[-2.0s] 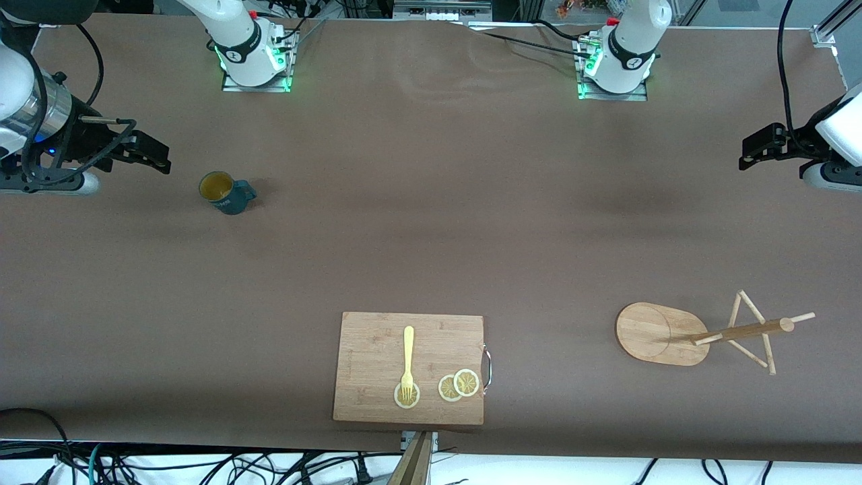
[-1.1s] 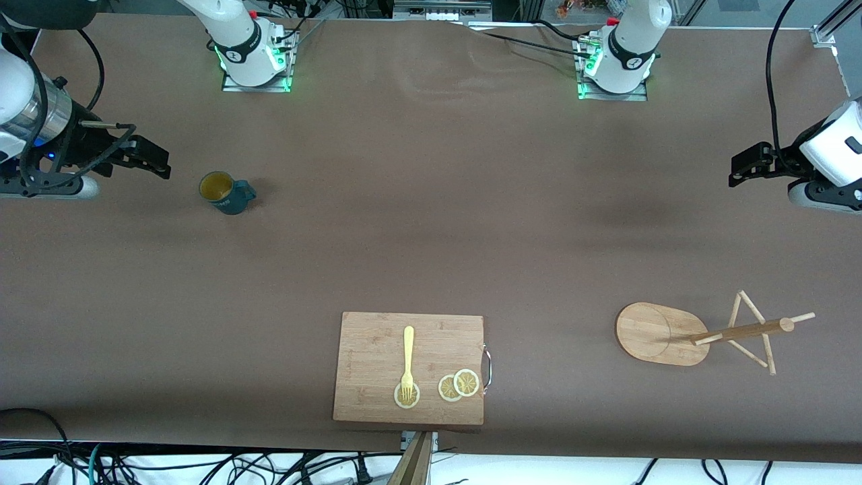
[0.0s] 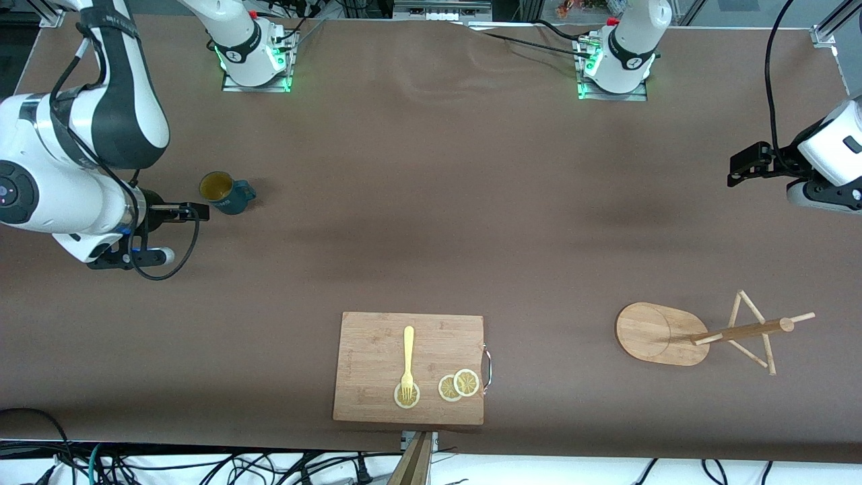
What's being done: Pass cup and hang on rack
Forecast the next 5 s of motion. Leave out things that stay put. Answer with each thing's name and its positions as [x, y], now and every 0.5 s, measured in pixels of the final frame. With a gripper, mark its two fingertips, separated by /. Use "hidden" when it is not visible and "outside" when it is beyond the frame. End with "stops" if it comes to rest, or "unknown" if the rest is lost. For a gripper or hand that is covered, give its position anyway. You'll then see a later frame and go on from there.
teal cup with yellow interior: [226, 193] [226, 193] [226, 193] [226, 193] [226, 193] [231, 199] [309, 230] [392, 236] [460, 217] [481, 213] [480, 214]
robot's left gripper: [731, 181]/[785, 190] [730, 181]/[785, 190] [730, 181]/[784, 190] [730, 181]/[784, 190] [730, 181]/[784, 190] [730, 181]/[784, 190] [730, 180]/[784, 189] [730, 179]/[784, 188] [729, 178]/[783, 187] [725, 178]/[779, 187] [694, 177]/[744, 189]
robot's right gripper: [160, 218]/[204, 216] [166, 194]/[205, 192] [179, 187]/[214, 183] [176, 193]/[209, 188] [195, 194]/[211, 192] [207, 197]/[209, 197] [274, 227]/[276, 227] [392, 236]/[394, 236] [456, 210]/[458, 210] stops

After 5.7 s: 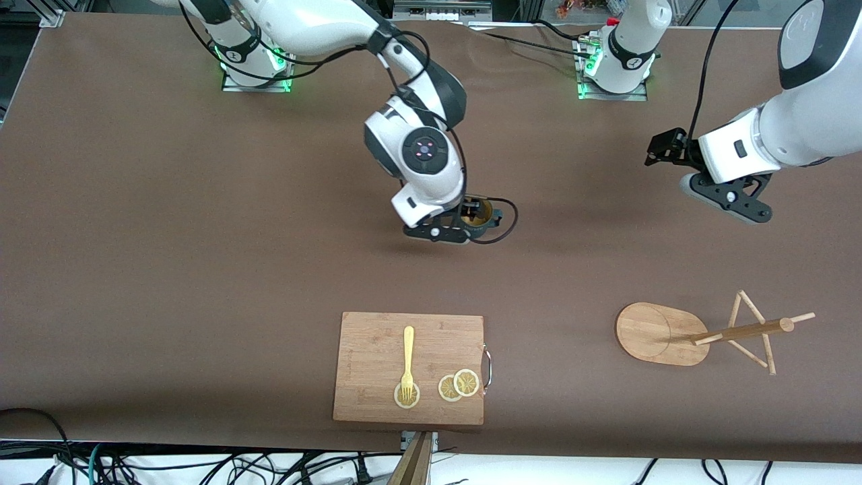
teal cup with yellow interior: [478, 217] [475, 217] [475, 217] [475, 217] [475, 217] [475, 217] [473, 218] [469, 221] [502, 229] [551, 234] [609, 227]
robot's left gripper: [649, 160]/[691, 182] [607, 163]/[631, 200] [545, 181]/[561, 219] [529, 184]/[537, 222] [508, 194]/[516, 229] [500, 197]/[509, 230] [489, 204]/[495, 235] [484, 215]/[486, 224] [507, 230]/[509, 238] [565, 225]/[567, 234] [627, 213]/[628, 221]
robot's right gripper: [432, 212]/[469, 217] [317, 231]/[359, 243] [180, 185]/[227, 191] [113, 148]/[162, 150] [107, 150]/[158, 154] [93, 151]/[145, 154] [82, 156]/[133, 162] [78, 160]/[130, 166] stops

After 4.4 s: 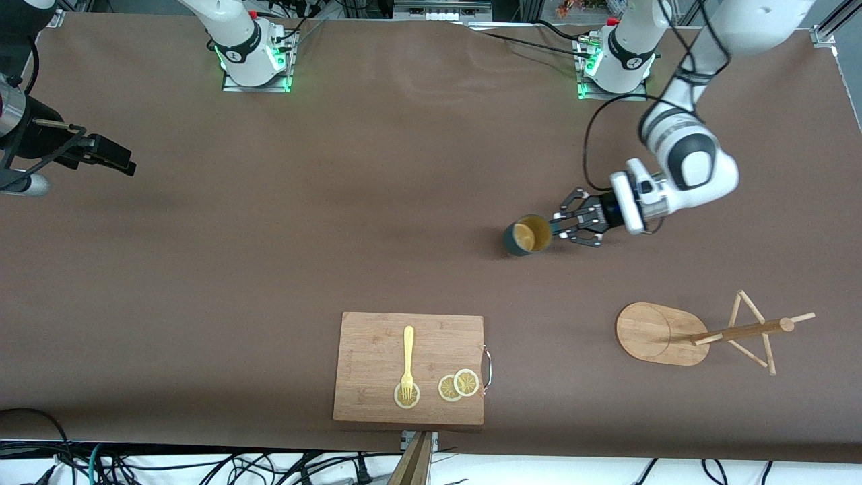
teal cup with yellow interior: [528, 236] [599, 229] [645, 224] [695, 231] [716, 247] [732, 265] [740, 283] [740, 297] [731, 305] stops
robot's left gripper: [541, 227]/[544, 236] [619, 215]/[621, 224] [659, 211]/[658, 218] [726, 219]/[722, 224] [732, 235]/[726, 236] [757, 256]/[749, 256] [761, 272]/[752, 272] [767, 284]/[757, 283] [777, 272]/[759, 271] [761, 251]/[783, 258] [725, 208]/[770, 216]

